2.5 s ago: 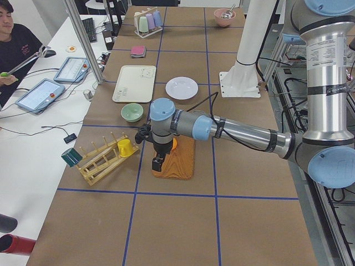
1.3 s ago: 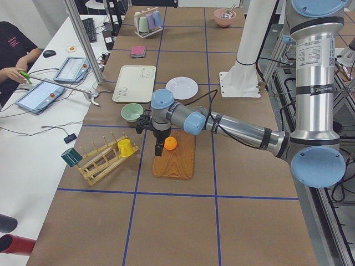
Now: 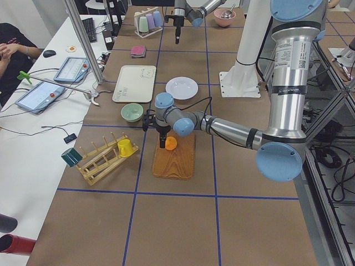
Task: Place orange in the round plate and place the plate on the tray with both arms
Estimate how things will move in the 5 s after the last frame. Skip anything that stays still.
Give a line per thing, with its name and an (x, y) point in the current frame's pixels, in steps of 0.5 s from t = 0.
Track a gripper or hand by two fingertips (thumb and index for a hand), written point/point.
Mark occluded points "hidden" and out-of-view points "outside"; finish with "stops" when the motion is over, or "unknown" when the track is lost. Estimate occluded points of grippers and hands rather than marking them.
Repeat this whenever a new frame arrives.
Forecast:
orange: (170, 144) (170, 144) (170, 144) (170, 144) (169, 139) (170, 114) (176, 94) (184, 88) (184, 89) (184, 91) (184, 93)
human hand on the left: (9, 50)/(11, 55) (11, 47)/(14, 51) (11, 46)/(15, 49) stops
robot's left gripper: (163, 147)/(164, 134) (164, 148)/(164, 135) (167, 149)/(167, 136) (171, 151)/(171, 138) (171, 146)/(171, 135) (169, 118)/(168, 108) (180, 97)/(178, 89) (187, 92)/(185, 84) (187, 94)/(185, 86) (184, 92)/(183, 82) (180, 88)/(179, 78)
robot's right gripper: (178, 42)/(177, 43) (180, 48)/(179, 49) (181, 50)/(181, 51) (182, 51)/(181, 52) (182, 53)/(182, 54) (182, 58)/(181, 60) (183, 65)/(182, 68) (184, 68)/(182, 70) (185, 70)/(183, 73) (185, 75)/(184, 76) (186, 78)/(185, 79)

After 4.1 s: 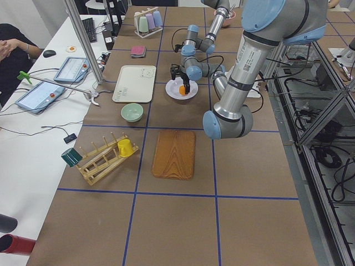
orange: (184, 90) (184, 91) (184, 93) (184, 94) hidden hidden hidden (137, 79) stops
round white plate: (182, 88) (182, 89) (182, 89) (181, 89) (170, 85) (159, 80) (149, 78) (141, 76) (140, 77) stops
robot's left gripper: (186, 94)/(185, 85) (183, 91)/(182, 81) (179, 88)/(179, 77) (173, 89)/(173, 78) (164, 94)/(166, 82) (157, 104)/(161, 92) (154, 111)/(159, 99) stops
robot's right gripper: (185, 71)/(183, 73) (186, 75)/(184, 77) (186, 78)/(185, 79) (185, 78)/(185, 79) (184, 76)/(184, 76) (171, 69)/(171, 70) (157, 68)/(157, 68) (151, 70)/(152, 70) (151, 71)/(151, 71) (149, 72)/(150, 72) (147, 66)/(154, 68)

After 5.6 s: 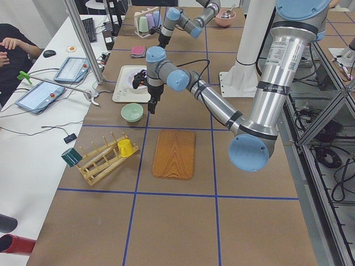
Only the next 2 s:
human hand on the left: (7, 53)/(9, 59) (13, 59)/(17, 67) (20, 65)/(26, 74) (26, 71)/(34, 80) (26, 71)/(34, 80)
human hand on the right: (1, 44)/(6, 48) (1, 37)/(4, 41) (1, 30)/(2, 34) (2, 24)/(0, 28) (1, 23)/(0, 27)
robot's left gripper: (153, 113)/(158, 102) (152, 128)/(159, 116) (153, 148)/(161, 135) (155, 167)/(163, 152) (158, 174)/(165, 158)
robot's right gripper: (156, 58)/(160, 54) (157, 36)/(159, 31) (161, 18)/(161, 12) (171, 7)/(170, 2) (177, 7)/(176, 2)

